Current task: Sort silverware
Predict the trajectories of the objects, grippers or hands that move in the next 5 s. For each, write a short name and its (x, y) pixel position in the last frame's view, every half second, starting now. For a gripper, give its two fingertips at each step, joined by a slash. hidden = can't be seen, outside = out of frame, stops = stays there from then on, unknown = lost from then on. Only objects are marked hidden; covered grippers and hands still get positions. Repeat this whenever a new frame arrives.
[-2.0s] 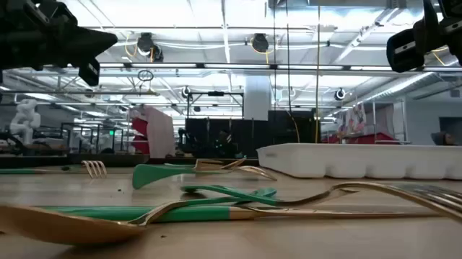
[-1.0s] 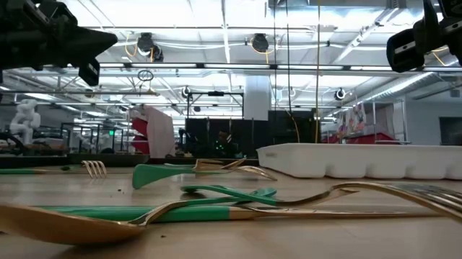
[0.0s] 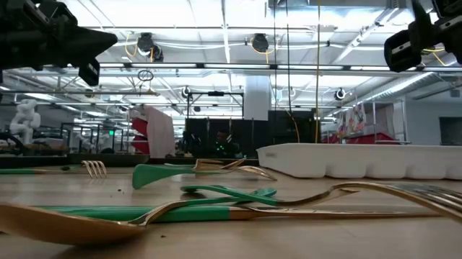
robot's left gripper: (117, 41)/(117, 40) (117, 41)/(117, 40) (117, 41)/(117, 40) (118, 34)/(118, 33) (111, 3)/(111, 3) outside outside outside outside outside outside
robot's right gripper: outside/(412, 1) outside outside (435, 57)/(434, 71) outside outside outside outside outside outside outside

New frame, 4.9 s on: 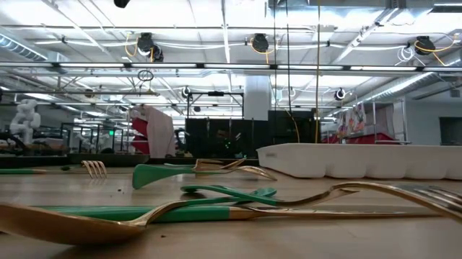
green-handled gold utensil: hidden hidden hidden hidden hidden hidden (370, 60) (346, 67) (318, 76) (320, 37) (323, 107)
robot's right gripper: outside outside outside outside outside outside (360, 63)/(360, 63) (350, 119)/(350, 119) (311, 77)/(311, 77) (321, 34)/(321, 34) (329, 107)/(329, 107)

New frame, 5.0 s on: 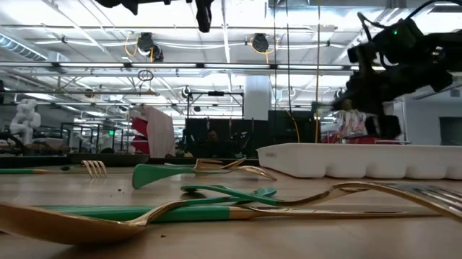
green-handled gold utensil: (323, 107) (340, 118) (357, 128) (375, 140) hidden hidden hidden hidden hidden hidden hidden
robot's left gripper: outside outside outside outside outside outside outside outside (136, 21)/(134, 18) (98, 65)/(94, 61) (91, 115)/(86, 112)
robot's right gripper: (329, 107)/(329, 107) (359, 110)/(359, 110) (372, 126)/(372, 126) (380, 146)/(380, 146) (381, 154)/(381, 154) (367, 143)/(378, 153) (346, 71)/(352, 81) (382, 10)/(385, 20) (405, 14)/(404, 27) (420, 37)/(414, 52) (419, 38)/(410, 58)

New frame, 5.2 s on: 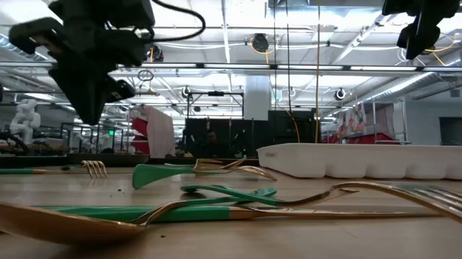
green-handled gold fork: (88, 168) (88, 168) (88, 168) (88, 168) (88, 168) (89, 168) (96, 162) (135, 117) (223, 37) (268, 36) (329, 43)
robot's left gripper: (94, 126)/(89, 124) (169, 104)/(168, 103) (158, 113)/(155, 107) (122, 125)/(103, 125) (107, 151)/(86, 153) (97, 167)/(74, 171) (82, 183)/(79, 184) (144, 120)/(143, 120) (236, 29)/(237, 28) (281, 34)/(281, 33) (339, 45)/(340, 44)
robot's right gripper: (419, 38)/(409, 59) (418, 37)/(408, 58) (414, 40)/(403, 61) (412, 42)/(403, 63) (405, 45)/(398, 65) (402, 47)/(396, 66) (395, 46)/(391, 66) (390, 42)/(385, 61) outside/(399, 18) outside/(415, 4) outside

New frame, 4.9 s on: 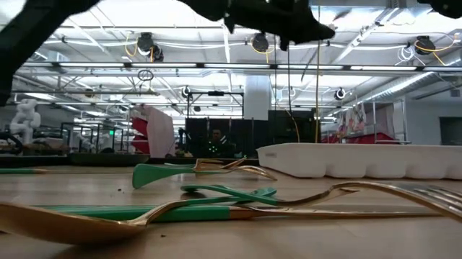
green-handled gold fork: (325, 37) (346, 66) (366, 94) (385, 107) (396, 111) (395, 138) (393, 142) hidden hidden hidden hidden
robot's left gripper: (334, 35)/(334, 34) (351, 75)/(351, 75) (366, 101)/(366, 102) (390, 98)/(390, 99) (400, 115)/(400, 116) (399, 140)/(399, 141) (402, 131)/(399, 142) (385, 123)/(383, 137) (318, 23)/(325, 27) (223, 37)/(226, 32) (200, 19)/(205, 4)
robot's right gripper: outside/(418, 0) outside/(421, 1) outside outside outside/(414, 10) outside/(412, 8) outside/(411, 5) outside/(411, 5) outside (411, 4)/(408, 26) (409, 25)/(401, 51)

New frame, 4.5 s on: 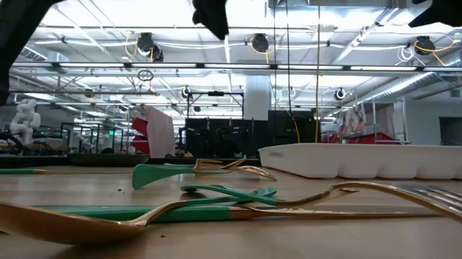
green-handled gold spoon: hidden hidden hidden hidden hidden hidden hidden hidden hidden (456, 137) (432, 103)
robot's left gripper: (223, 37)/(226, 32) (200, 19)/(205, 4) (179, 15)/(187, 1) (142, 18)/(145, 10) (128, 1)/outside outside outside (131, 7)/(129, 1) (119, 15)/(114, 15) (114, 10)/(110, 9) (116, 8)/(112, 7)
robot's right gripper: (411, 4)/(408, 26) (409, 25)/(401, 51) outside/(444, 85) outside outside outside outside outside outside outside (408, 98)/(408, 98)

